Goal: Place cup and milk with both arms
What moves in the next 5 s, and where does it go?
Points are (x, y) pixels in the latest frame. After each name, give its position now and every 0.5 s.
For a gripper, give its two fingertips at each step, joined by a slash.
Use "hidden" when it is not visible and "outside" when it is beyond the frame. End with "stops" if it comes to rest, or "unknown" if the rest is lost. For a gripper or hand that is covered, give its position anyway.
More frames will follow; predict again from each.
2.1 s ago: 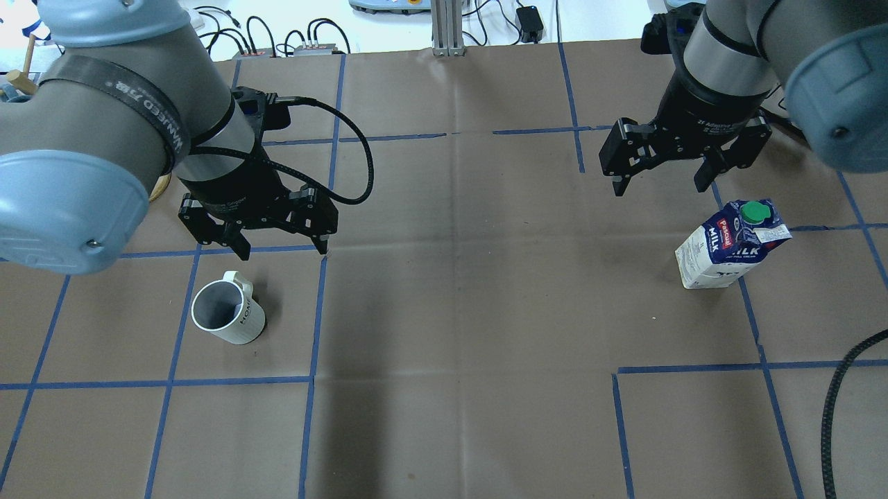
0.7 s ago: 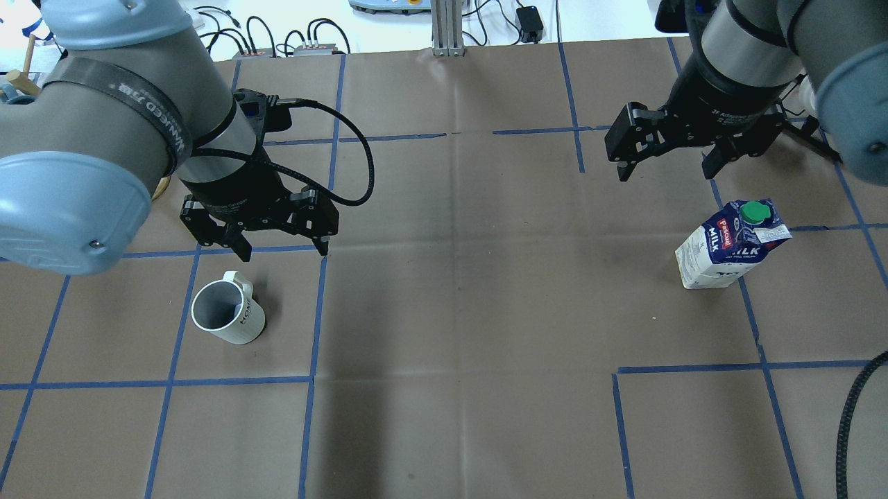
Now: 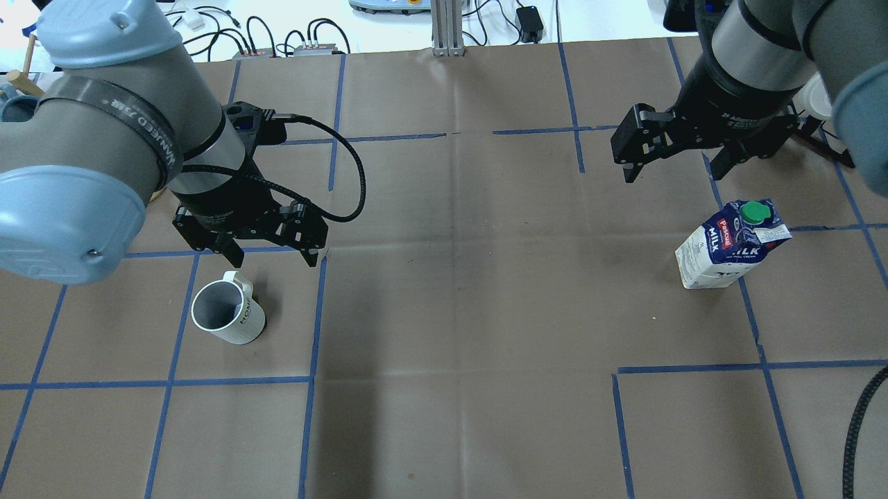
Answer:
white mug: (229, 309) (229, 309) (229, 309) (229, 309) (229, 309) (229, 309) (234, 309) (255, 277) (344, 215) (416, 171) (442, 158)
robot's left gripper: (244, 261)/(312, 259) (212, 275)/(272, 273) (188, 287)/(241, 285) (181, 292)/(231, 290) (179, 304)/(229, 302) (190, 315)/(231, 314) (209, 314)/(212, 314) (220, 288)/(223, 288) (330, 212)/(332, 212) (414, 158)/(416, 158) (419, 159)/(421, 158)
robot's right gripper: (632, 174)/(711, 172) (625, 188)/(704, 186) (627, 190)/(705, 189) (629, 188)/(707, 188) (630, 192)/(707, 191) (632, 191)/(709, 191) (632, 192)/(709, 192) (631, 190)/(709, 189) (632, 163)/(710, 162) stops

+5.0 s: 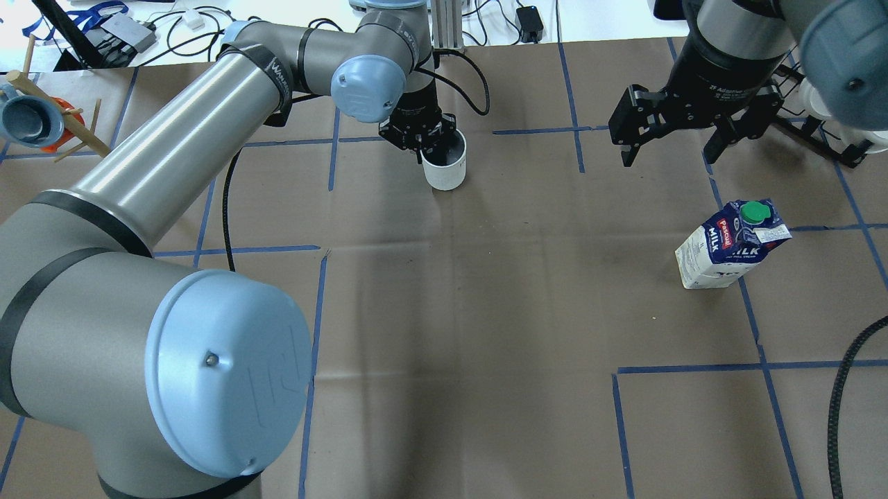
blue and white milk carton: (730, 245) (730, 245) (730, 245) (730, 245) (730, 245) (730, 245) (730, 245) (730, 245) (730, 245) (732, 236) (739, 182)
robot's left gripper: (420, 159)/(422, 158) (415, 162)/(417, 162) (399, 161)/(429, 159) (337, 149)/(392, 148) (245, 227)/(315, 223) (221, 252)/(294, 245) stops
robot's right gripper: (631, 159)/(706, 157) (664, 152)/(740, 150) (673, 150)/(748, 149) (714, 150)/(787, 144) (758, 169)/(826, 160) (757, 177)/(822, 168) (732, 199)/(793, 192) (719, 220)/(777, 213) (715, 227)/(770, 222) (734, 225)/(761, 223) (766, 163)/(793, 161)

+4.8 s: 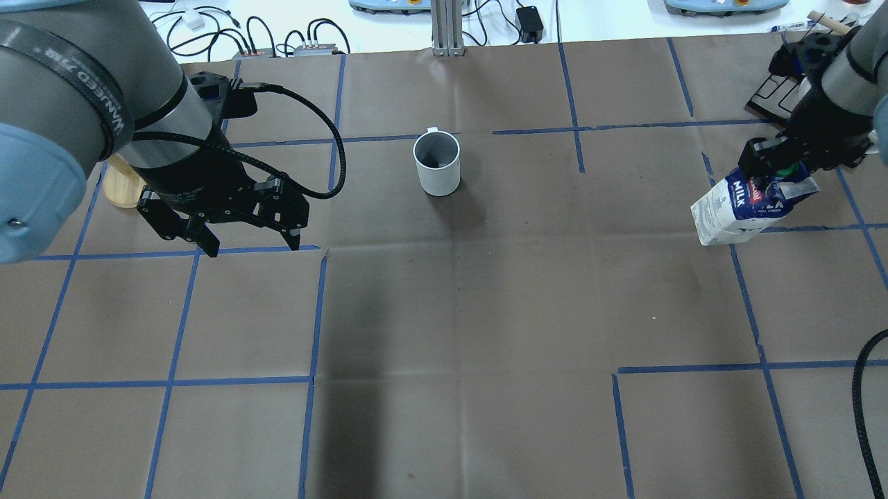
blue and white milk carton: (751, 201) (714, 140) (616, 100) (537, 89) (502, 101) (486, 121) (483, 129) (485, 132) stops
robot's right gripper: (757, 185)/(783, 182) (732, 117)/(761, 115) (611, 72)/(638, 70) (525, 66)/(549, 65) (490, 75)/(514, 75) (474, 107)/(498, 106) (473, 106)/(510, 105) (510, 69)/(565, 61) (609, 69)/(664, 61) (640, 120)/(698, 114) (618, 181)/(692, 181)

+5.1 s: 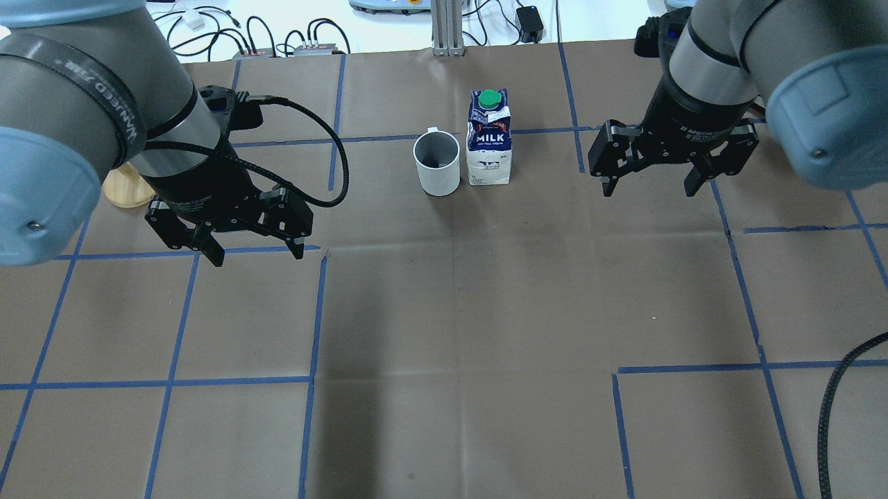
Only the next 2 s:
robot's right gripper: (611, 188)/(686, 189) (607, 213)/(681, 210) (622, 213)/(697, 212) stops

